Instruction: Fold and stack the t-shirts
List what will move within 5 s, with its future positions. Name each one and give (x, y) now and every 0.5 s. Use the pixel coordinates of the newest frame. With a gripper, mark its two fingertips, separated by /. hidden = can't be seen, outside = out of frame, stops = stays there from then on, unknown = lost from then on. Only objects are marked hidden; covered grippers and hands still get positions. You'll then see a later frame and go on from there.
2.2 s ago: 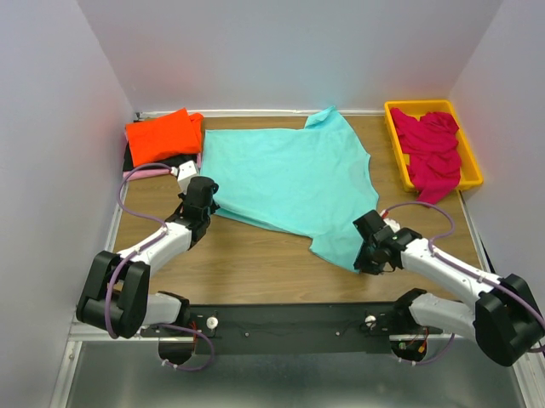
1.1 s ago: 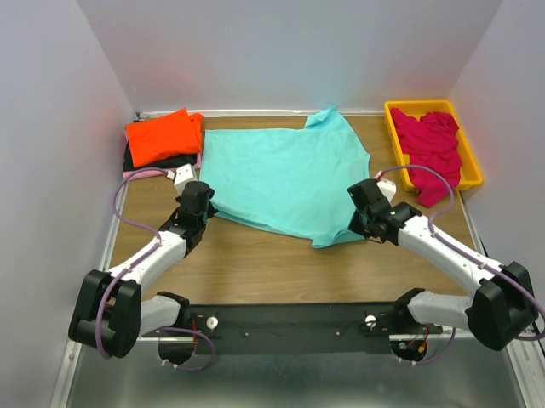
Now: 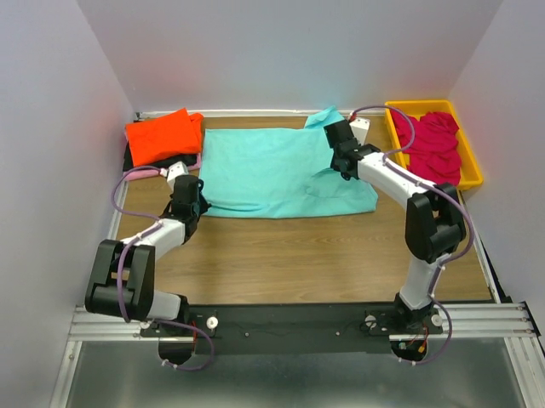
turquoise t-shirt: (289, 168) (289, 164) (289, 161) (289, 161) (289, 161) (289, 161) (291, 166) (294, 178) (298, 190) (303, 201) (307, 205)
robot's left gripper: (202, 199)/(202, 199) (201, 186)/(201, 186) (203, 176)/(203, 176) (193, 178)/(209, 171) (195, 161)/(216, 153) (226, 179)/(245, 174) (231, 189)/(250, 185) (236, 198)/(256, 194) (240, 213)/(260, 209) (246, 229)/(266, 224) (241, 223)/(263, 217)
robot's right gripper: (344, 164)/(344, 164) (344, 149)/(344, 149) (348, 144)/(348, 144) (347, 144)/(353, 146) (338, 141)/(363, 147) (320, 175)/(343, 179) (322, 187)/(344, 193) (328, 198)/(351, 205) (336, 214)/(359, 222) (341, 224)/(364, 232) (343, 206)/(367, 215)

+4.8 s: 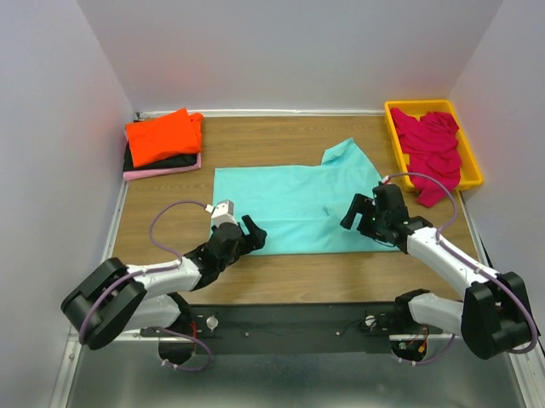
robot's left gripper: (245, 237)/(265, 232) (216, 183)/(241, 175) (206, 167)/(229, 161) (209, 164)/(226, 160) (214, 164)/(222, 162) (213, 169)/(222, 168) (216, 166)/(219, 166) stops
robot's right gripper: (343, 222)/(366, 231) (342, 157)/(366, 167) (352, 130)/(371, 140) (346, 132)/(364, 142) (349, 134)/(367, 143) (349, 135)/(366, 144) (348, 138)/(365, 148) (349, 142)/(357, 146) (350, 143)/(350, 143) (349, 140)/(352, 141) (346, 133)/(353, 137)

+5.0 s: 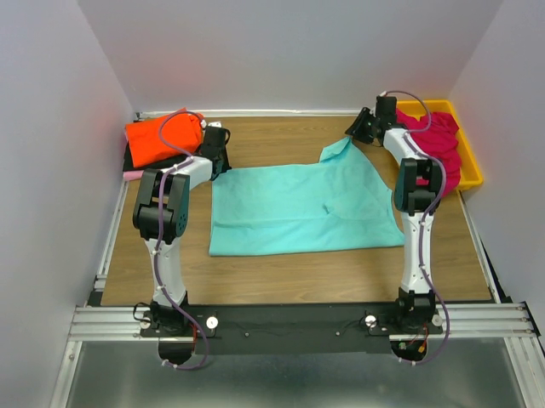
turquoise t-shirt: (307, 203) (307, 203) (307, 202) (307, 202) (307, 203) (307, 203) (307, 204) (307, 205) (306, 209) (306, 213) (306, 216)
robot's left gripper: (220, 167)/(220, 167) (220, 167)/(220, 167) (220, 167)/(220, 167) (215, 166)/(215, 166) (210, 168)/(213, 168) (212, 170)/(215, 169) (213, 169)/(215, 169) (215, 171)/(215, 171) (215, 170)/(215, 170) (212, 181)/(212, 181) (209, 182)/(209, 182)
robot's right gripper: (346, 133)/(353, 137) (348, 137)/(348, 137) (351, 138)/(351, 138) (358, 130)/(358, 130) (357, 138)/(357, 138) (357, 139)/(357, 139) (356, 140)/(356, 140) (358, 142)/(358, 142) (368, 161)/(368, 161) (375, 180)/(375, 180) (381, 185)/(381, 185)

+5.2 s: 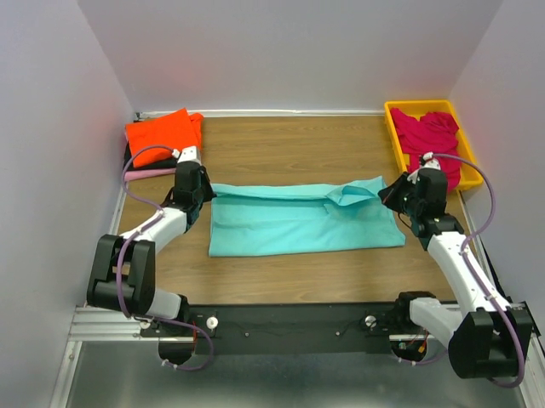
robot's left gripper: (210, 186)/(210, 186) (197, 199)/(216, 193) (211, 190)/(230, 186) (229, 183)/(248, 180) (231, 185)/(250, 183) stops
robot's right gripper: (381, 192)/(381, 192) (385, 200)/(397, 206) (350, 204)/(363, 208) (334, 218)/(347, 221) (330, 219)/(344, 223) (326, 211)/(339, 214) (311, 217)/(325, 218) (309, 222)/(323, 223) (315, 224)/(331, 225) (314, 211)/(331, 214) (311, 219)/(328, 221)

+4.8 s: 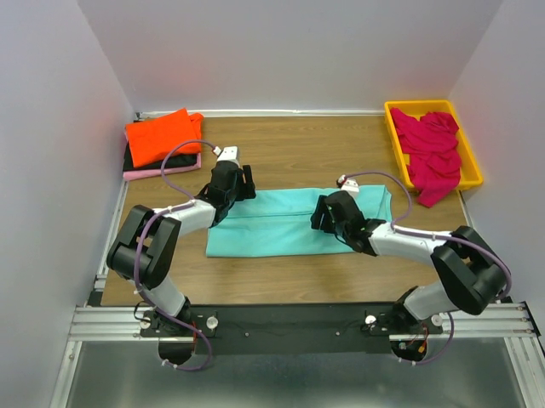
turquoise t-shirt: (302, 221) (306, 212) (309, 202) (308, 196) stops
robot's left gripper: (235, 187)/(254, 185) (234, 192)/(253, 191) (238, 201)/(256, 200) (250, 210)/(268, 210) (269, 230)/(287, 229) (294, 250)/(313, 249) (286, 251)/(305, 250) (275, 243)/(298, 242) (265, 250)/(287, 249) (253, 251)/(275, 249) (254, 251)/(275, 251)
robot's right gripper: (312, 217)/(329, 219) (313, 210)/(330, 214) (317, 193)/(334, 196) (307, 177)/(324, 177) (297, 161)/(314, 161) (294, 159)/(310, 158) (295, 160)/(312, 159) (309, 178)/(328, 178) (329, 215)/(349, 218) (335, 248)/(350, 251) (336, 256)/(343, 257)

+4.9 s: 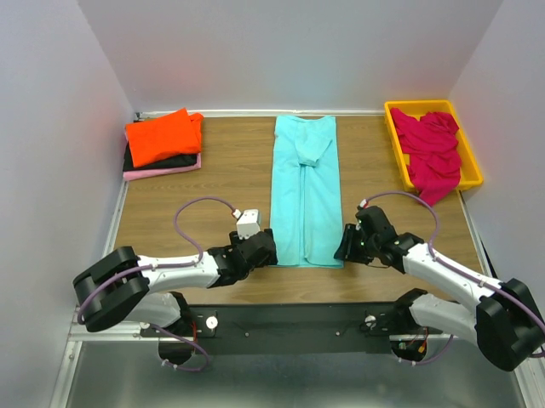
turquoise t-shirt: (307, 192) (306, 192) (306, 193) (306, 193) (304, 195) (302, 193) (302, 186) (301, 174) (304, 164) (304, 158) (304, 154)
robot's left gripper: (254, 251)/(275, 250) (259, 252)/(277, 252) (265, 253)/(273, 252) (268, 256)/(272, 255) (272, 258)/(272, 258) (270, 257)/(270, 257) (273, 235)/(273, 235) (274, 196)/(274, 196) (276, 179)/(276, 179) (278, 163)/(278, 163) (258, 150)/(279, 148)
robot's right gripper: (335, 255)/(345, 257) (339, 258)/(339, 258) (339, 259)/(339, 259) (338, 259)/(338, 259) (338, 258)/(338, 258) (338, 255)/(338, 255) (336, 225)/(336, 225) (328, 192)/(328, 192) (334, 173)/(334, 173) (333, 161)/(333, 161) (325, 143)/(346, 149)

